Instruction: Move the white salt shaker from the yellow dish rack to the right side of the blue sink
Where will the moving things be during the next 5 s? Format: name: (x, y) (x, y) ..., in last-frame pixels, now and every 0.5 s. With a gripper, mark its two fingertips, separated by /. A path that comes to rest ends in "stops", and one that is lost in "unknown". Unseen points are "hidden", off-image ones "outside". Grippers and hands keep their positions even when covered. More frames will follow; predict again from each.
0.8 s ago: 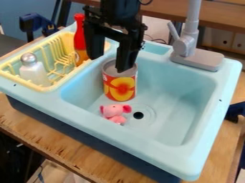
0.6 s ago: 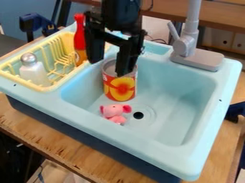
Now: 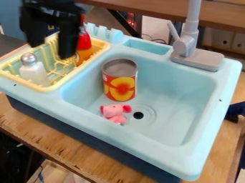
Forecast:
white salt shaker: (34, 72) (34, 72) (34, 72) (34, 72) (35, 73) (37, 64) (51, 47) (111, 60) (151, 97) (160, 111) (168, 125)
black robot gripper: (36, 46)/(66, 58) (12, 36)/(41, 48) (13, 44)/(41, 53) (17, 54)/(45, 60) (23, 61)/(43, 65) (22, 49)/(40, 51) (31, 31)/(51, 31) (95, 41)/(112, 44) (138, 78)/(156, 83) (147, 95)/(169, 104) (156, 112)/(181, 126)

